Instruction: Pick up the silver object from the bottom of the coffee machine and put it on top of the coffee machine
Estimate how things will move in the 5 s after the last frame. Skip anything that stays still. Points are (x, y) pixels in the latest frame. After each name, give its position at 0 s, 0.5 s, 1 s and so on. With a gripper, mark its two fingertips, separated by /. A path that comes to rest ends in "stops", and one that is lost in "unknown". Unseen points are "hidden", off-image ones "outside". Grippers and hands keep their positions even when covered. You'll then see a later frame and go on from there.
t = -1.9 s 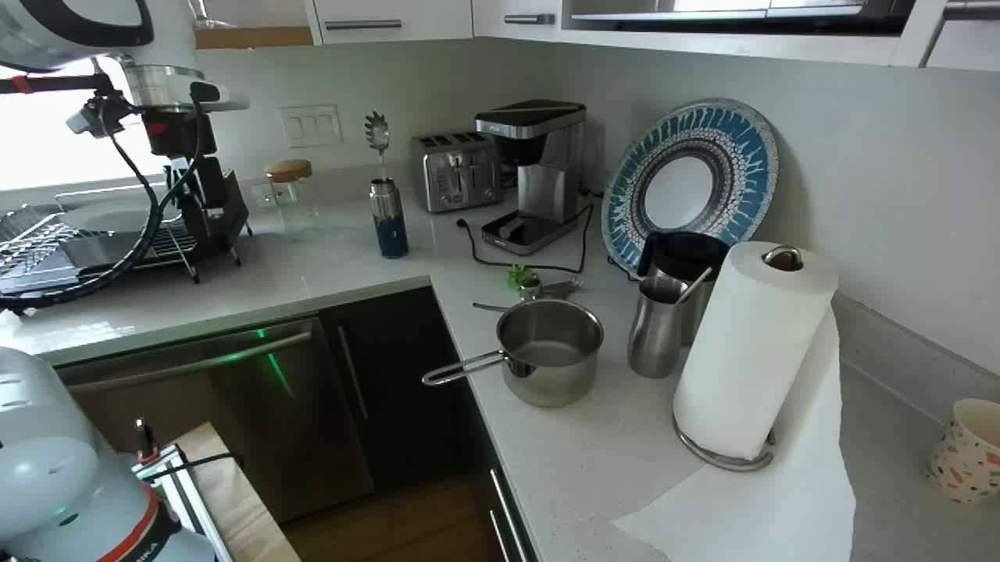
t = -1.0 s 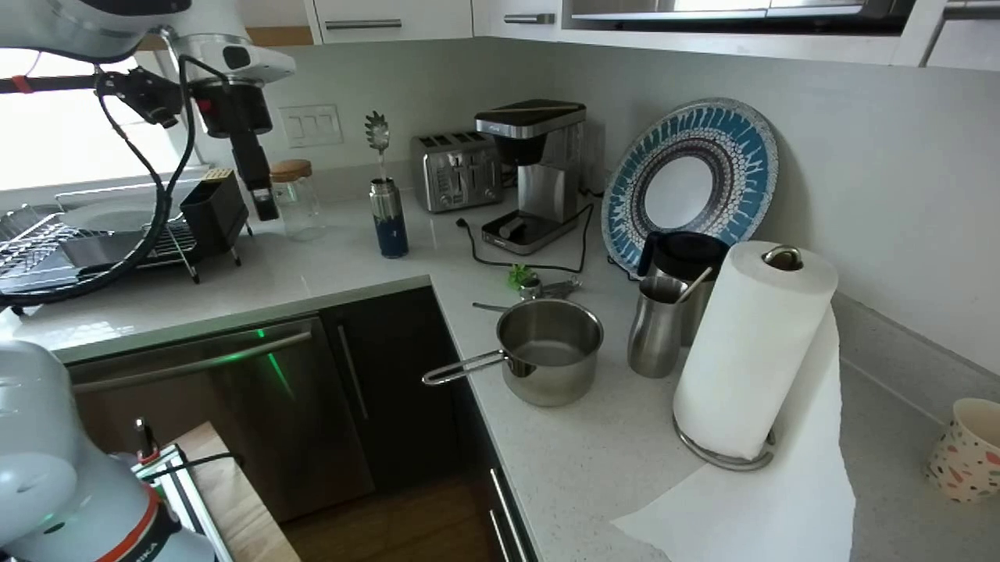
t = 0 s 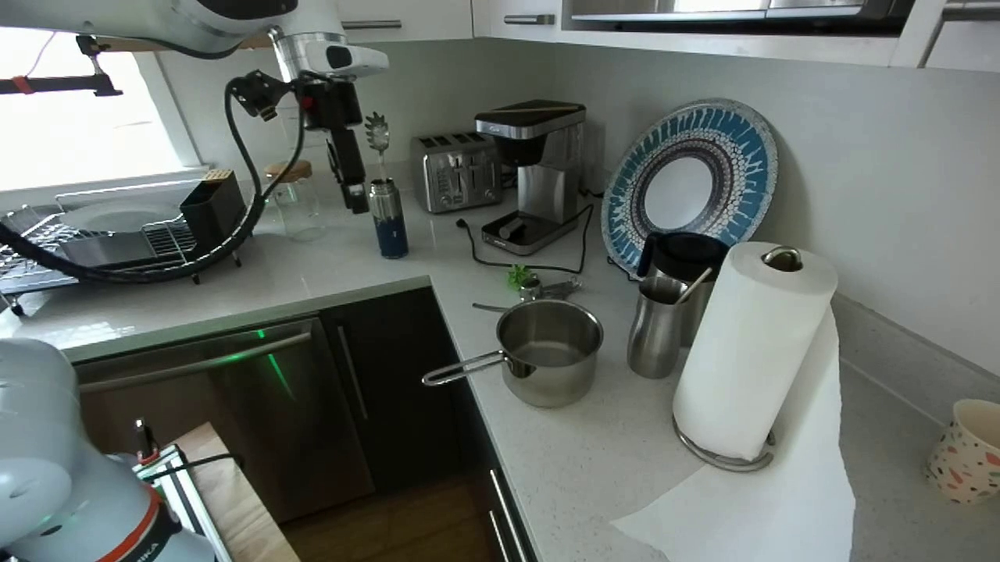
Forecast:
gripper: (364, 213)/(356, 209) (445, 197)/(416, 190) (485, 212)/(450, 206) (483, 214)/(444, 209) (493, 250)/(453, 247) (496, 230)/(463, 222) (514, 225)/(486, 218) (512, 232)/(485, 223) (517, 233)/(490, 226) (522, 232)/(498, 227) (524, 225)/(500, 221)

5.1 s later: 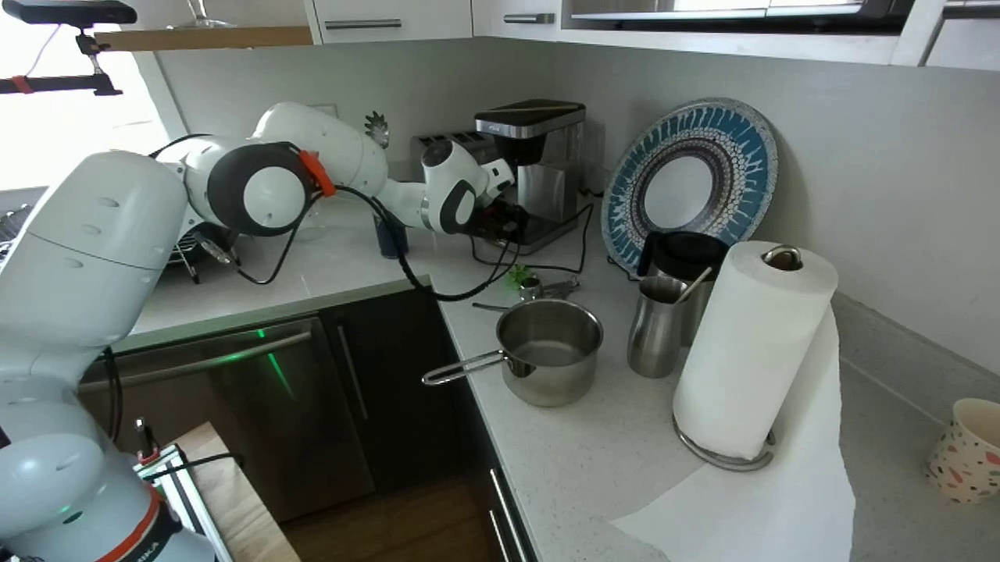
silver metal cylinder: hidden hidden hidden (510, 229) (508, 231) (496, 227) (467, 231) (472, 185) (477, 140) (484, 101) (498, 89)
gripper: (524, 225)/(501, 221) (523, 226)/(502, 221) (519, 220)/(512, 218) (518, 226)/(507, 223) (516, 234)/(501, 228) (505, 231)/(495, 228) (474, 245)/(463, 241) (455, 214)/(442, 212) (466, 143)/(452, 143) (485, 106)/(472, 108) (499, 96)/(487, 98)

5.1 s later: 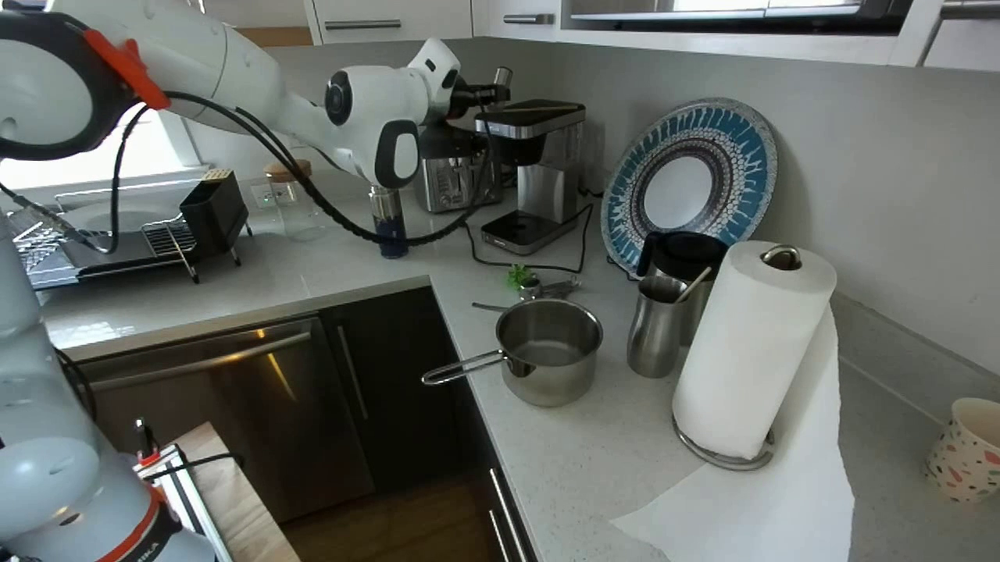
silver metal cylinder: (500, 87) (486, 68) (474, 51) (482, 47) (504, 72) (512, 85) (511, 98) stops
gripper: (507, 95)/(494, 98) (487, 103)/(477, 106) (483, 59)/(474, 63) (491, 53)/(482, 56) (518, 81)/(508, 81) (521, 90)/(510, 90) (516, 102)/(507, 104) (523, 94)/(513, 96) (520, 91)/(509, 92) (518, 97)/(508, 96) (525, 99)/(500, 98)

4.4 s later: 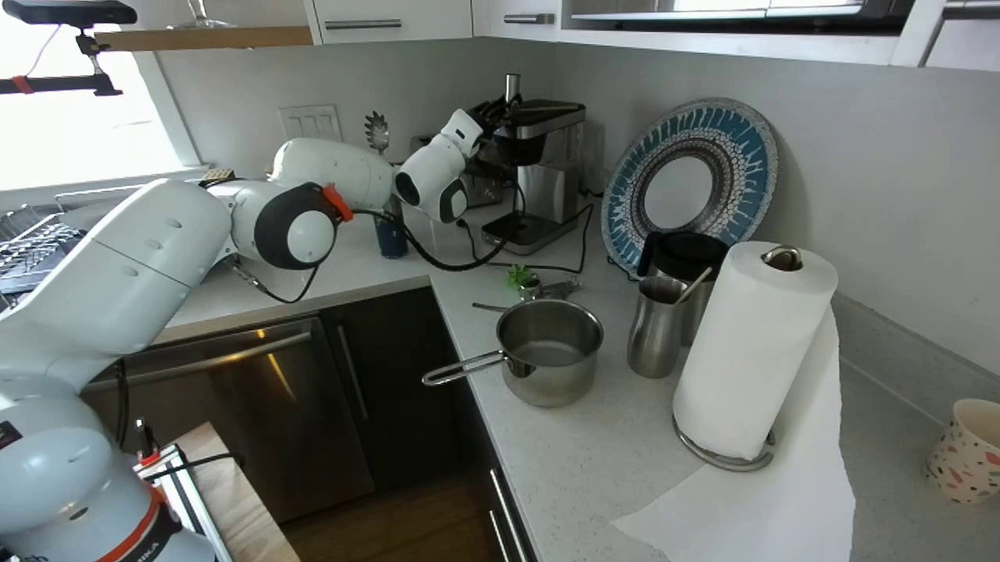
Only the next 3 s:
gripper: (518, 97)/(508, 96) (524, 99)/(502, 98) (525, 97)/(498, 96) (523, 56)/(497, 58) (504, 12)/(481, 31) (487, 0)/(471, 36) (451, 12)/(436, 56)

